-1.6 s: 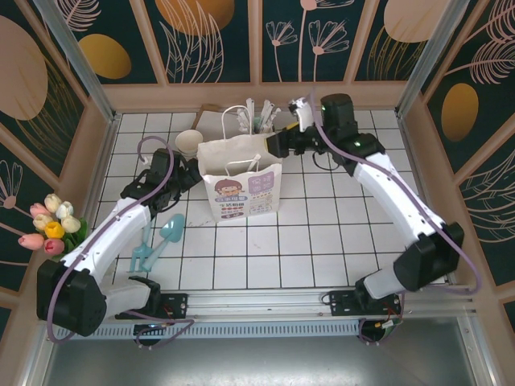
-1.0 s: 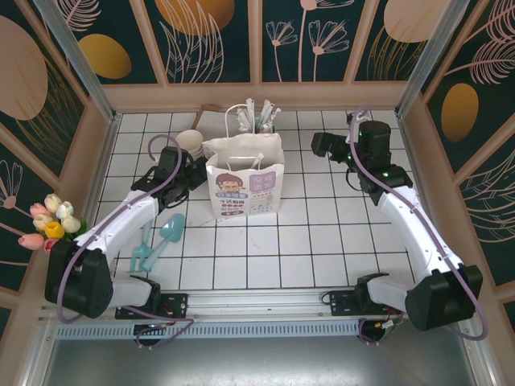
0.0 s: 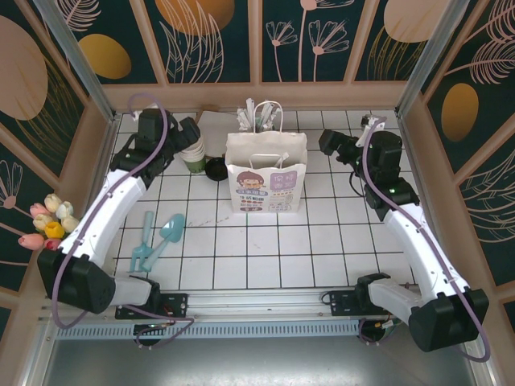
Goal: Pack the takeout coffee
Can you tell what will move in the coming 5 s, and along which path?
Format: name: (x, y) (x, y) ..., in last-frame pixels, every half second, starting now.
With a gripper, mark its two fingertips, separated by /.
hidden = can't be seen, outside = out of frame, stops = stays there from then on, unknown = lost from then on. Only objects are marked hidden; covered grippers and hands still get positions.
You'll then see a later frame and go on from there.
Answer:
stack of green paper cups: (192, 151) (192, 151) (192, 151) (192, 152) (192, 164) (192, 194) (198, 195) (193, 195) stops
robot's left gripper: (163, 142)/(190, 128) (166, 108)/(194, 101) (171, 112)/(193, 108) (192, 131)/(208, 129) (186, 145)/(199, 142) (184, 149)/(192, 146) (182, 152)/(186, 151) (187, 129)/(200, 126) (195, 137)/(211, 136) (202, 141)/(207, 140) (204, 139)/(204, 139)
robot's right gripper: (326, 132)/(353, 139) (326, 131)/(352, 139) (327, 130)/(352, 139) (326, 131)/(351, 141) (325, 132)/(350, 142) (324, 132)/(349, 142) (323, 132)/(348, 142) (318, 129)/(343, 139) stops

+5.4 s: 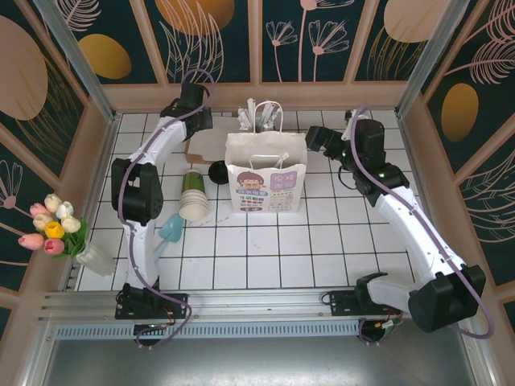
robot's left gripper: (199, 121)/(200, 121) (197, 146)/(215, 145) (203, 148)/(206, 148) (204, 144)/(204, 144) (203, 144)/(204, 144) (203, 143)/(204, 143) (203, 140)/(207, 140) (202, 143)/(216, 147) (198, 149)/(211, 161) (198, 145)/(211, 159) (198, 154)/(209, 169)
robot's right gripper: (312, 131)/(339, 139) (306, 134)/(334, 139) (304, 134)/(332, 138) (303, 135)/(331, 139) (303, 135)/(332, 139) (303, 135)/(331, 139) (302, 134)/(330, 137) stops

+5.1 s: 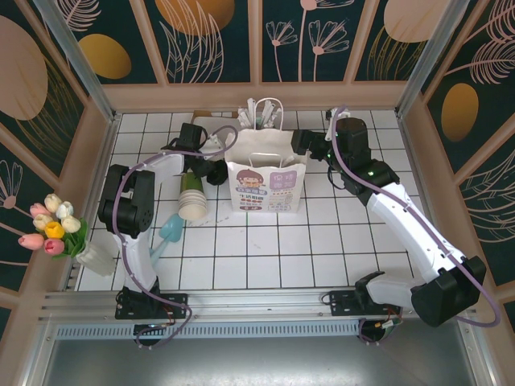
white paper napkin: (216, 139) (216, 139) (212, 136) (206, 119) (213, 105) (234, 102) (258, 119) (265, 138) (261, 145) (253, 149) (249, 151)
robot's left gripper: (198, 152)/(208, 166) (205, 150)/(205, 150) (181, 110)/(182, 110) (174, 85)/(174, 85) (193, 87)/(193, 87) (213, 83)/(213, 83) (244, 103)/(244, 103) (248, 128)/(248, 128) (245, 132)/(245, 132) (243, 127)/(250, 130) (198, 114)/(230, 121)
robot's right gripper: (298, 134)/(328, 137) (298, 134)/(328, 137) (280, 139)/(307, 126) (228, 139)/(243, 105) (205, 126)/(213, 113) (246, 94)/(246, 94) (276, 118)/(276, 117) (291, 136)/(291, 136) (287, 146)/(287, 146) (268, 152)/(268, 152) (254, 161)/(255, 160)

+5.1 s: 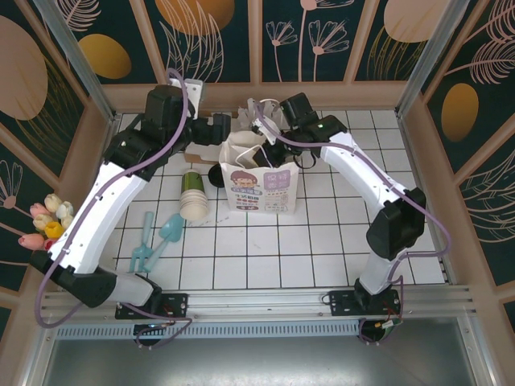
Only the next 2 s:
robot's left gripper: (190, 114)/(224, 120) (164, 126)/(198, 121) (132, 184)/(161, 176) (128, 187)/(156, 178) (135, 185)/(163, 179)
robot's right gripper: (254, 161)/(257, 156) (281, 136)/(307, 116) (368, 161)/(397, 171) (352, 175)/(379, 182) (346, 174)/(373, 178)

